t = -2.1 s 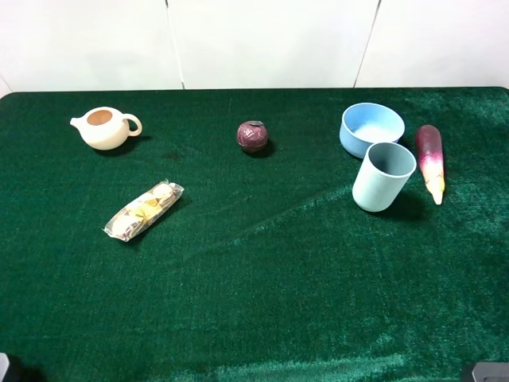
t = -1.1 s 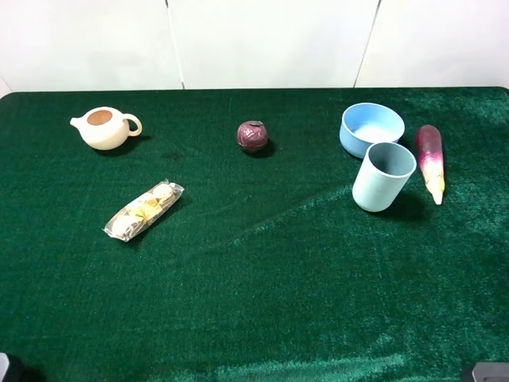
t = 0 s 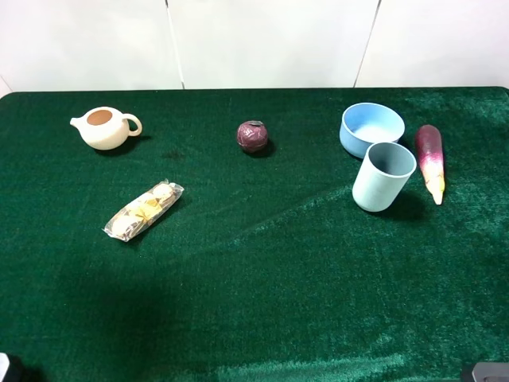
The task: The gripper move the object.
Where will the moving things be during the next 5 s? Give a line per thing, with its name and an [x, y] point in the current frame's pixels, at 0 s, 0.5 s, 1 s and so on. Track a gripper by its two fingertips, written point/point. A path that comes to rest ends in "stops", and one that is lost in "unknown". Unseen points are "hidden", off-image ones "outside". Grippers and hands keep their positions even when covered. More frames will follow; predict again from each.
cream teapot: [106, 128] [106, 128] [106, 128] [106, 128] [106, 128] [106, 128] [106, 129] [105, 131] [113, 125] [132, 112] [150, 98]
black robot gripper: outside [14, 123]/[16, 114] [45, 131]/[45, 114] [80, 144]/[82, 122] [108, 158]/[110, 131] [110, 169]/[113, 138] [111, 171]/[114, 141] [111, 166]/[114, 140] [120, 155]/[123, 133] [141, 139]/[142, 119] [162, 123]/[162, 105]

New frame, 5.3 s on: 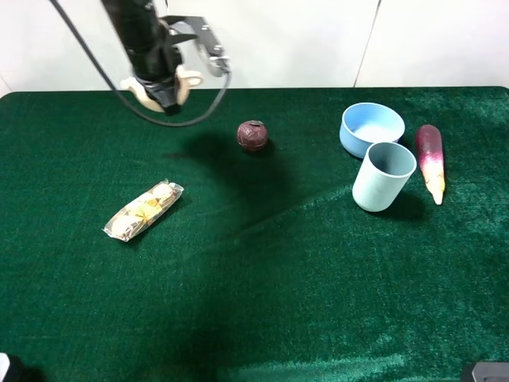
cream teapot: [161, 90] [240, 101] [284, 139] [284, 155] [279, 166] stops
black robot gripper: [173, 114]/[173, 98] [256, 132]/[251, 113] [300, 166]/[294, 146] [300, 184]/[293, 162] [295, 198]/[289, 176] [295, 203]/[289, 174] [294, 207]/[288, 172] [294, 209]/[287, 171] [293, 204]/[286, 167] [290, 195]/[284, 159] [276, 176]/[271, 143]

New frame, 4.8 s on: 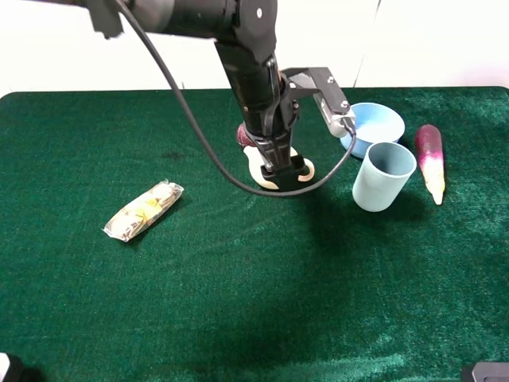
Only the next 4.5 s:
black robot gripper: [289, 189]/[282, 154] [245, 149]/[243, 121] [174, 109]/[175, 91] [70, 159]/[74, 145] [23, 247]/[29, 234] [23, 273]/[30, 257] outside outside outside outside

